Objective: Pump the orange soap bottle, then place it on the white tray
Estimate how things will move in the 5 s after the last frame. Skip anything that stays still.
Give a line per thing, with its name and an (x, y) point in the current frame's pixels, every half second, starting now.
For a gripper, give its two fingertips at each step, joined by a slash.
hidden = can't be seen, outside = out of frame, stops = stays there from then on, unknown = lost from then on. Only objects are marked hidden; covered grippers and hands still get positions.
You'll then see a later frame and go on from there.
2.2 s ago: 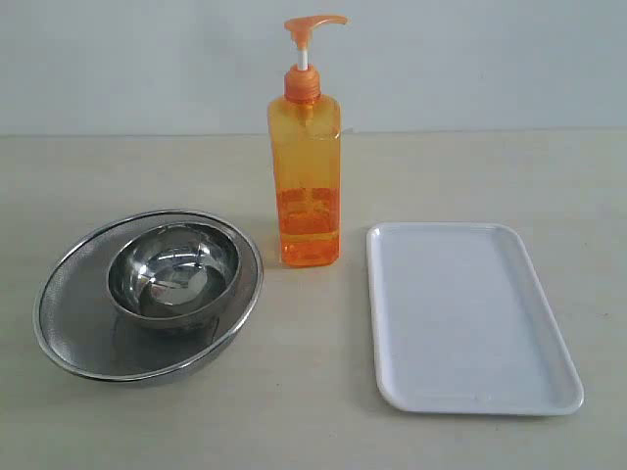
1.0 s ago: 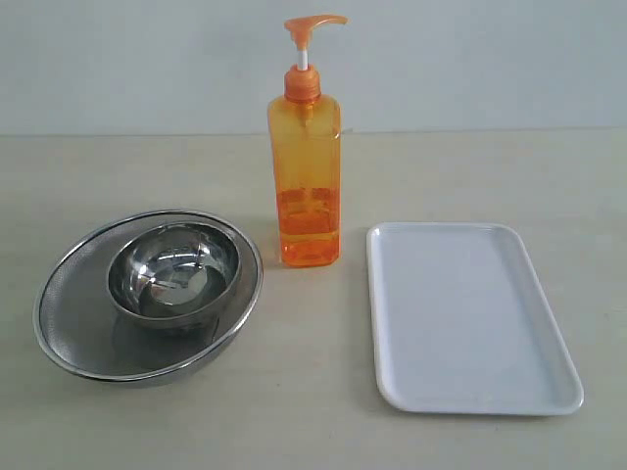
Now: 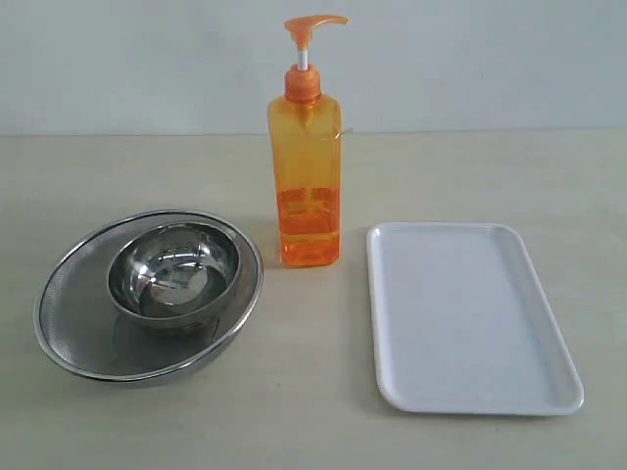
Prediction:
robot's right gripper: outside outside outside (405, 119)/(405, 119) (322, 160)/(322, 160) (244, 194)/(341, 158) (246, 171)/(342, 153) (251, 158)/(343, 142) (255, 146)/(344, 131) (248, 145)/(333, 130) (267, 141)/(323, 131)

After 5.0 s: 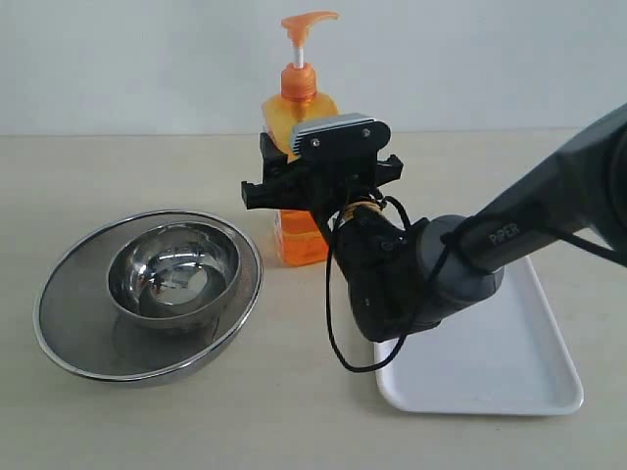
orange soap pump bottle: (302, 160) (299, 171) (301, 188) (299, 201) (293, 209) stops
robot's right gripper: (267, 141)/(323, 131) (279, 146)/(338, 132) (253, 155)/(319, 137) (254, 190)/(322, 171) (250, 198)/(315, 170) (251, 199)/(314, 168) (250, 199)/(313, 168) stops

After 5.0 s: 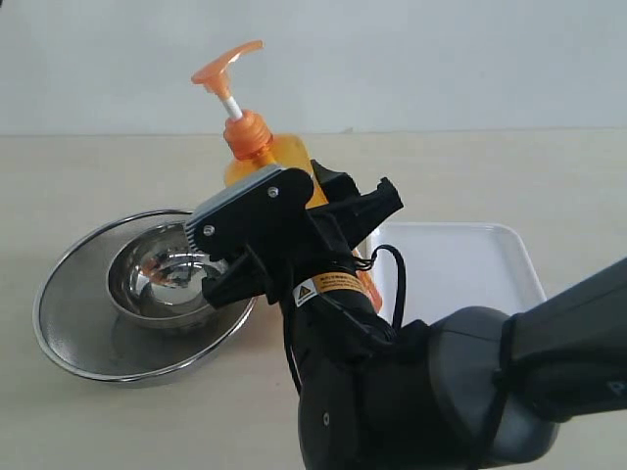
robot's left gripper: outside (296, 26)/(297, 24) (292, 30)/(293, 28) outside outside outside outside stops

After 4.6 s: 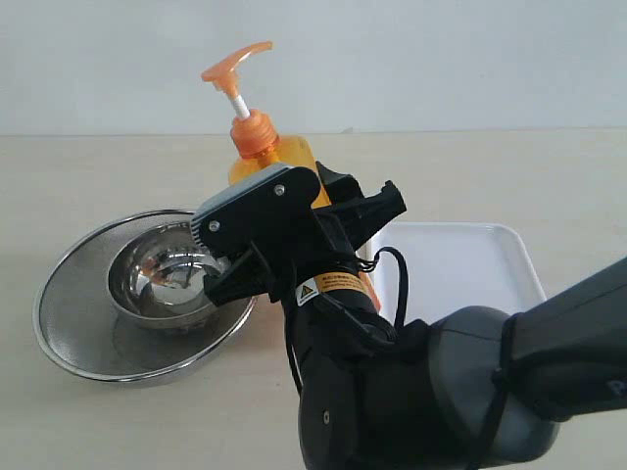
robot's left gripper: outside outside outside outside outside outside (265, 23)/(267, 23) (269, 40)/(271, 40) (279, 18)/(280, 18) (276, 29)/(277, 29) (211, 1)/outside

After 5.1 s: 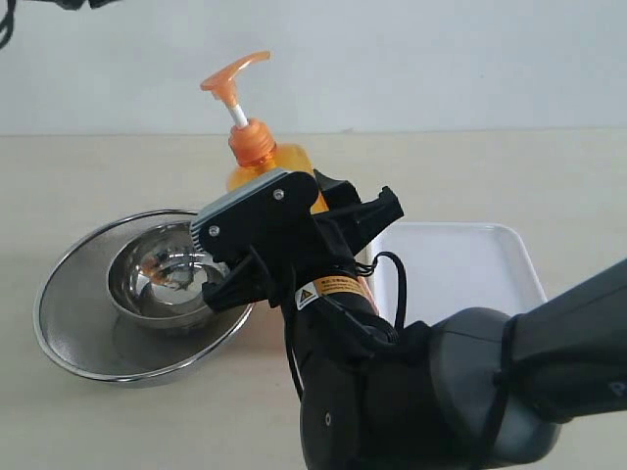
robot's left gripper: outside outside outside outside outside outside (216, 1)/(218, 3) (242, 51)/(244, 53) (227, 70)/(229, 73) (197, 96)/(199, 98) (170, 136)/(172, 139)
robot's right gripper: (250, 208)/(311, 175) (250, 208)/(311, 175) (251, 208)/(311, 175) (251, 208)/(311, 175) (250, 208)/(312, 175) (248, 209)/(309, 176) (236, 214)/(295, 177) (236, 215)/(295, 177) (233, 217)/(291, 177) (236, 215)/(295, 177) (239, 215)/(298, 176)

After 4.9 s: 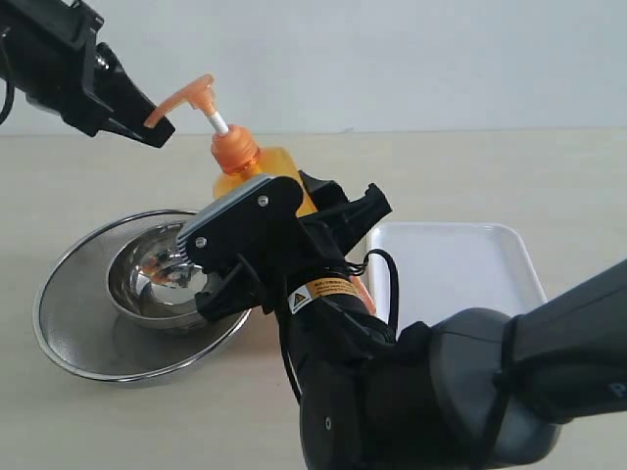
orange soap pump bottle: (280, 220) (282, 220) (283, 220) (284, 221) (285, 221) (284, 222) (281, 225) (287, 225) (291, 226) (281, 227) (264, 229)
robot's left gripper: (176, 133)/(178, 135) (152, 55)/(155, 57) (168, 111)/(170, 113) (170, 131)/(172, 133) (148, 9)/(150, 11) (160, 34)/(162, 36) (180, 99)/(182, 101) (188, 115)/(190, 116) (185, 122)/(187, 123) (187, 129)/(189, 130) (147, 97)/(149, 99)
robot's right gripper: (239, 215)/(298, 176) (242, 216)/(299, 176) (242, 216)/(299, 176) (243, 216)/(300, 176) (244, 218)/(299, 176) (244, 221)/(298, 177) (241, 225)/(292, 180) (243, 227)/(293, 180) (241, 228)/(291, 181) (240, 230)/(290, 183) (219, 232)/(269, 183)

